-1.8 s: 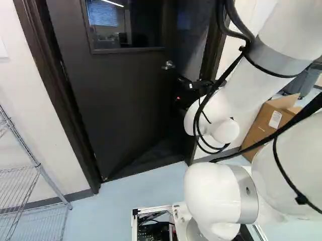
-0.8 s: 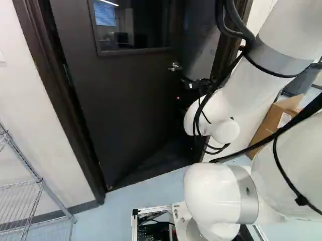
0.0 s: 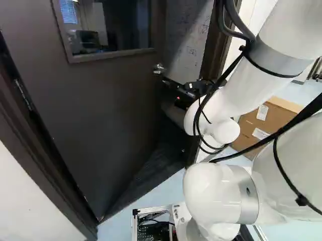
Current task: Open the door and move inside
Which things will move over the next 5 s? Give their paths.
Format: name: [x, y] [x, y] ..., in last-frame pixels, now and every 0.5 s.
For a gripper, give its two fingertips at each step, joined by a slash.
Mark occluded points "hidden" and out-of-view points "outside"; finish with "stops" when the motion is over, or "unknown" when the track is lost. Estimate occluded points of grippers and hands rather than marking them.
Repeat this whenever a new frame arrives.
dark door with window and lever handle: [98, 88] [101, 92] [105, 95] [108, 96] [108, 96] [108, 96] [108, 96] [107, 96] [105, 96] [102, 95] [98, 94]
robot's right gripper: [178, 97]/[200, 95] [178, 97]/[200, 95] [178, 97]/[200, 95] [178, 97]/[200, 95] [176, 95]/[197, 93] [170, 92]/[191, 90] [165, 90]/[186, 88] [160, 88]/[180, 87] [153, 87]/[173, 86] [147, 86]/[166, 85] [140, 85]/[159, 83]

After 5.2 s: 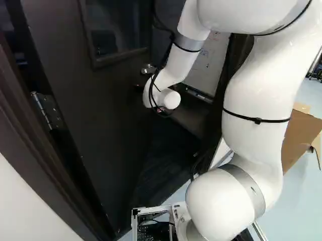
dark door with window and lever handle: [97, 94] [93, 93] [88, 93] [84, 92] [79, 92] [73, 92] [68, 93] [62, 93] stops
robot's right gripper: [137, 85]/[156, 83] [128, 86]/[147, 83] [119, 88]/[138, 82] [111, 89]/[129, 83] [99, 92]/[117, 83] [90, 90]/[109, 85] [82, 87]/[102, 87] [79, 87]/[100, 88] [83, 86]/[103, 87] [89, 85]/[109, 87] [94, 85]/[114, 86]

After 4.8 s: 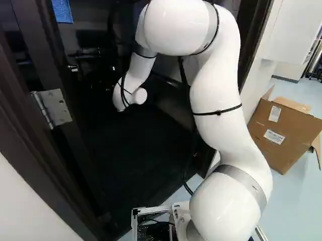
dark door with window and lever handle: [61, 93] [61, 93] [61, 93] [61, 93] [61, 93] [61, 93] [61, 93] [61, 93] [59, 95] [50, 103] [49, 113]
robot's right gripper: [92, 85]/[111, 87] [102, 85]/[121, 86] [117, 85]/[136, 86] [136, 90]/[155, 90] [152, 98]/[172, 97] [161, 105]/[182, 104] [166, 109]/[188, 108] stops

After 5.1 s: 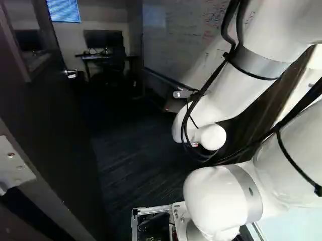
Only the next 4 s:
dark door with window and lever handle: [49, 114] [52, 122] [56, 126] [59, 127] [56, 130] [51, 135] [41, 145] [28, 161] [14, 181]

